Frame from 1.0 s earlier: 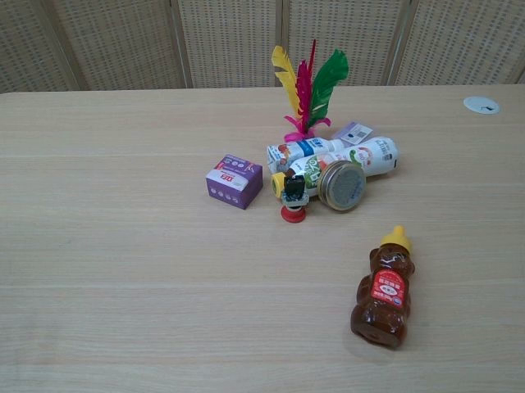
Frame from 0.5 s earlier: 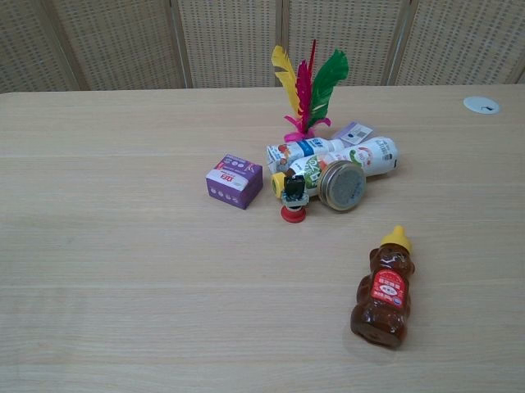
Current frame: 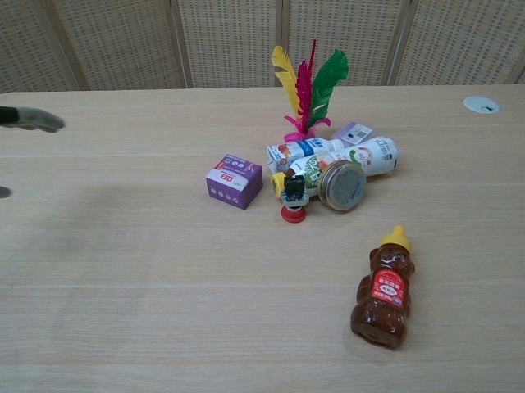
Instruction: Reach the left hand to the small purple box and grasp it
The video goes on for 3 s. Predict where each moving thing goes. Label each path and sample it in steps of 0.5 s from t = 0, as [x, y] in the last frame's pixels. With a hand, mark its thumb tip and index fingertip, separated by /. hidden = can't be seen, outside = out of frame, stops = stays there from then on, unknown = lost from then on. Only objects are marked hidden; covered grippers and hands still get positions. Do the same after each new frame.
small purple box: [235, 181] [235, 181] [235, 181] [236, 184] [208, 177] [138, 83] [100, 10]
left robot hand: [11, 192]/[64, 124] [152, 194]/[189, 142] [201, 193]/[234, 147] [237, 198]/[253, 165] [207, 192]/[225, 156] [136, 96]/[156, 62] [97, 17]/[120, 0]

